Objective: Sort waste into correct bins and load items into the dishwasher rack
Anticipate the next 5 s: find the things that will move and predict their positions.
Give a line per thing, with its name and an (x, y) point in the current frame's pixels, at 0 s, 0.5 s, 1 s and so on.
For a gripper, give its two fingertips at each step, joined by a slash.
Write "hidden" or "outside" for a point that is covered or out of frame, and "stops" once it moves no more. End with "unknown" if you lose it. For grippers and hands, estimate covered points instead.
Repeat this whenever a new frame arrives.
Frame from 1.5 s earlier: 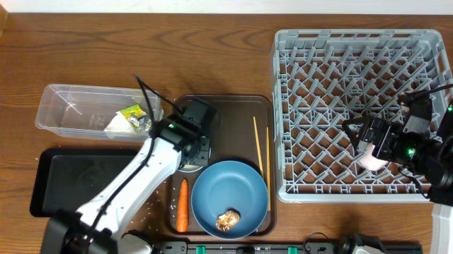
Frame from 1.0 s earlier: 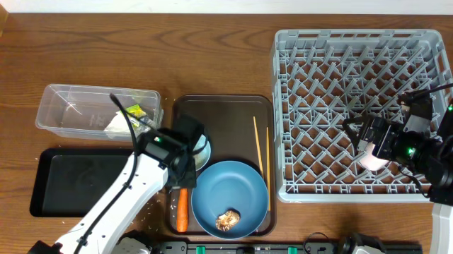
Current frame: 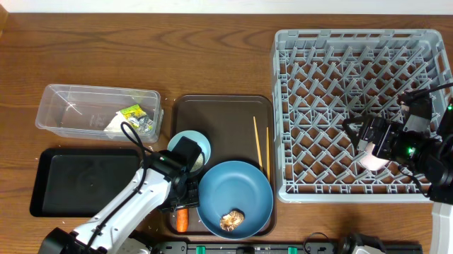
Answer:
orange carrot: (183, 206) (181, 208) (180, 210) (163, 206) (135, 199) (108, 193) (105, 190) (108, 188) (108, 188) hidden (108, 188)
left gripper: (170, 205)/(196, 205) (171, 208)/(192, 207) (172, 210)/(188, 209) (157, 208)/(169, 204) (132, 203)/(139, 195) (106, 197)/(110, 186) (96, 190)/(102, 174) (88, 181)/(99, 162) (142, 159)/(148, 139) (190, 159)/(198, 145) (190, 161)/(209, 165)

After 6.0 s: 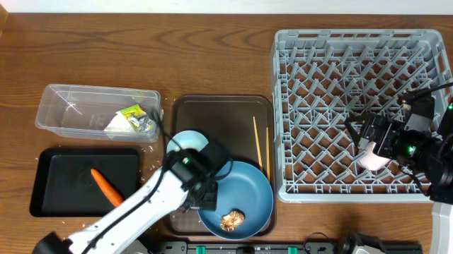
large blue plate: (235, 200) (235, 200) (232, 200) (232, 200) (225, 191) (194, 180) (151, 170) (110, 169) (78, 172) (58, 174) (48, 173)
brown food scrap: (231, 220) (231, 220) (230, 221) (232, 221) (231, 212) (206, 199) (168, 186) (130, 182) hidden hidden (120, 166)
left gripper: (191, 207)/(211, 209) (188, 211)/(210, 212) (190, 210)/(204, 210) (192, 208)/(201, 207) (185, 201)/(194, 199) (160, 192)/(169, 190) (127, 183)/(135, 181) (94, 180)/(103, 178) (65, 176)/(73, 174) (40, 174)/(47, 172) (28, 172)/(35, 171)

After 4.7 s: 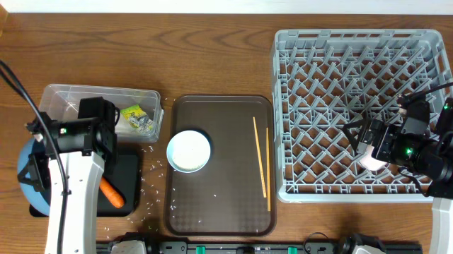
large blue plate: (50, 175) (47, 172) (78, 153) (166, 119) (193, 122) (204, 127) (208, 120) (219, 122) (225, 123) (241, 121) (290, 108)
brown food scrap: hidden (120, 166) (130, 167) (130, 167) (130, 167) (130, 167) (130, 167) hidden hidden hidden hidden
left gripper: (30, 173)/(37, 171) (27, 171)/(34, 170) (67, 155)/(74, 154) (128, 147)/(131, 141) (149, 143)/(152, 137) (159, 143)/(164, 137) (165, 138)/(170, 133) (176, 136)/(180, 131) (180, 139)/(184, 130) (185, 142)/(188, 128) (194, 148)/(196, 119)
right gripper: (343, 127)/(356, 151) (345, 128)/(357, 152) (343, 128)/(355, 152) (307, 128)/(335, 156) (270, 122)/(283, 144) (253, 115)/(261, 138) (256, 108)/(271, 131) (250, 114)/(266, 133) (256, 110)/(267, 124) (271, 109)/(277, 117) (319, 115)/(322, 124)

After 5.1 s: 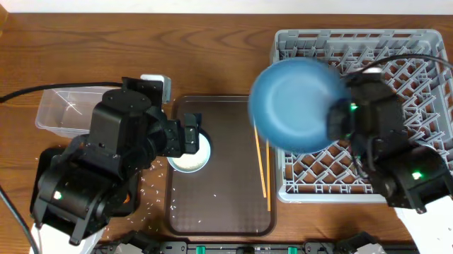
large blue plate: (300, 105) (384, 64) (425, 42) hidden (428, 60) (430, 62) (420, 73) (412, 75) stops
left gripper: (196, 150)/(198, 117) (196, 152)/(197, 119) (195, 152)/(197, 119) (195, 153)/(197, 119) (195, 155)/(196, 122) (194, 156)/(195, 123) (194, 157)/(195, 123) (194, 157)/(195, 123) (194, 158)/(195, 125) (193, 162)/(194, 128) (187, 168)/(187, 135)
right gripper: (328, 116)/(331, 126) (394, 71)/(399, 77) (434, 34)/(440, 40) (443, 40)/(449, 46) (441, 44)/(449, 50) (441, 40)/(451, 46) (425, 39)/(445, 47) (403, 33)/(422, 43) (354, 56)/(366, 73) (283, 102)/(287, 129) (275, 110)/(279, 138)

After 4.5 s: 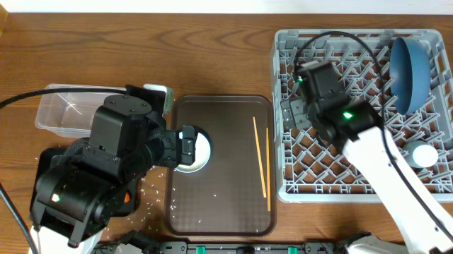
small light blue bowl: (189, 151) (189, 151) (189, 151) (189, 151) (189, 151) (187, 151) hidden hidden (191, 165) stops
left gripper: (193, 162)/(194, 128) (187, 168)/(187, 135) (197, 165)/(196, 138) (209, 168)/(215, 151) (201, 164)/(220, 169) (200, 165)/(217, 169) (196, 167)/(210, 170) (192, 170)/(204, 171) (200, 174)/(210, 175) (211, 178)/(223, 181) (211, 179)/(223, 182)
right gripper: (283, 102)/(287, 129) (275, 110)/(279, 138) (285, 110)/(287, 137) (295, 105)/(295, 133) (319, 98)/(314, 125) (327, 99)/(322, 127) stops

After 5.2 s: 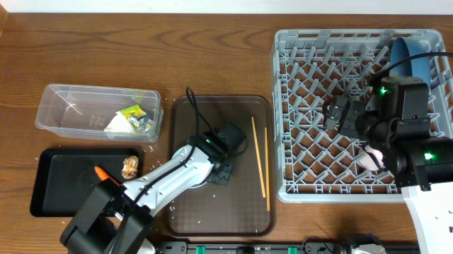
small light blue bowl: (193, 167) (179, 167) (166, 166) (152, 165) (112, 166) (88, 165) (82, 168) (85, 169) stops
white rice: hidden hidden hidden hidden (113, 172) (93, 180) (93, 193) (97, 198) stops
left gripper: (210, 179)/(222, 182) (197, 176)/(208, 177) (184, 173)/(193, 173) (171, 170)/(179, 168) (116, 158)/(123, 153) (81, 163)/(88, 156) (74, 169)/(81, 162) stops

